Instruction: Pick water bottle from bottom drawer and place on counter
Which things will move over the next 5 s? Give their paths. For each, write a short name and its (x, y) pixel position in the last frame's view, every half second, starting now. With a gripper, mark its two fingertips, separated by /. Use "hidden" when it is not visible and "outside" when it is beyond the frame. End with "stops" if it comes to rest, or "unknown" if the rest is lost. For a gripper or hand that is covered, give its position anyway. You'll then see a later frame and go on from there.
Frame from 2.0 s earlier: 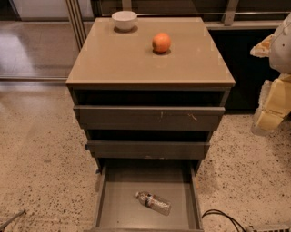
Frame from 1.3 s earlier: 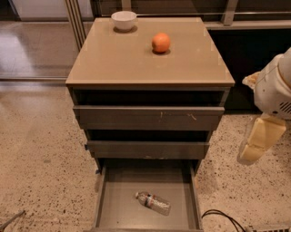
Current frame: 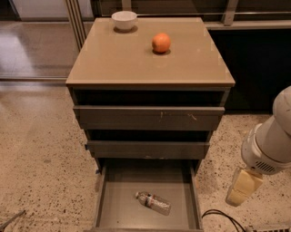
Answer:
robot gripper: (231, 203)/(243, 136) (221, 206)/(235, 137) (204, 213)/(218, 145) (186, 223)/(199, 159) (176, 227)/(190, 171) (175, 227)/(190, 173) (173, 227)/(188, 175) (168, 223)/(183, 180) (164, 221)/(179, 185) (167, 219)/(184, 188) (166, 219)/(186, 189)

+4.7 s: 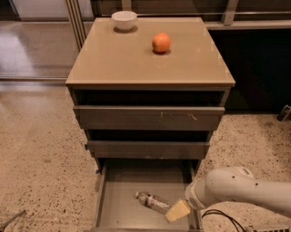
robot gripper: (168, 219)/(186, 189) (166, 220)/(186, 189) (164, 221)/(186, 188) (161, 221)/(182, 189) (159, 220)/(178, 188) (154, 217)/(172, 187) (149, 214)/(168, 186) (148, 214)/(167, 188) (147, 215)/(165, 189) (144, 218)/(162, 192) (143, 219)/(160, 193)

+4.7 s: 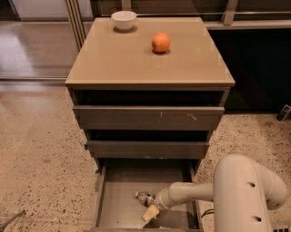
clear plastic water bottle: (154, 203) (154, 203) (154, 203) (150, 205) (148, 207) stops
robot gripper: (144, 219)/(161, 193) (143, 219)/(160, 193) (143, 219)/(160, 194) (146, 215)/(156, 199) (147, 212)/(155, 201) (147, 212)/(154, 202) (145, 216)/(157, 198) (143, 220)/(159, 194) (142, 220)/(158, 195) (140, 222)/(157, 197) (140, 222)/(155, 198)

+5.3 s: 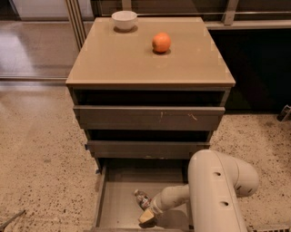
clear plastic water bottle: (148, 207) (147, 207) (145, 208) (145, 206) (146, 202) (149, 197) (150, 193) (146, 187) (143, 182) (141, 178) (140, 175)
robot gripper: (140, 221)/(155, 198) (143, 218)/(153, 201) (145, 215)/(151, 205) (145, 215)/(152, 203) (147, 211)/(154, 198) (149, 206)/(156, 192) (150, 201)/(156, 186) (147, 196)/(153, 181) (144, 192)/(151, 174) (142, 187)/(148, 170) (141, 185)/(147, 168)

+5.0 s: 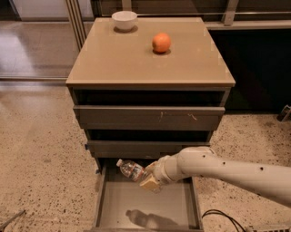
clear plastic water bottle: (140, 175) (138, 166) (137, 152) (135, 135) (134, 116) (134, 110) (135, 91) (136, 69) (138, 52) (142, 53) (146, 54)
robot gripper: (141, 185)/(147, 168) (140, 176)/(146, 158) (139, 163)/(145, 144) (137, 146)/(143, 126) (135, 127)/(142, 107) (136, 121)/(142, 101) (137, 102)/(144, 81) (139, 81)/(146, 59) (141, 64)/(148, 42) (144, 64)/(151, 44) (148, 64)/(154, 46)

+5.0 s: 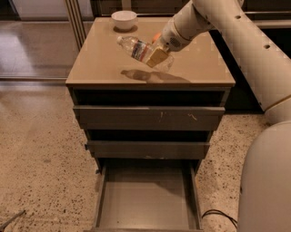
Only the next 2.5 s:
clear plastic water bottle: (146, 54) (146, 60) (147, 63) stops
robot gripper: (148, 64)/(154, 46) (148, 70)/(154, 52) (149, 72)/(155, 55) stops

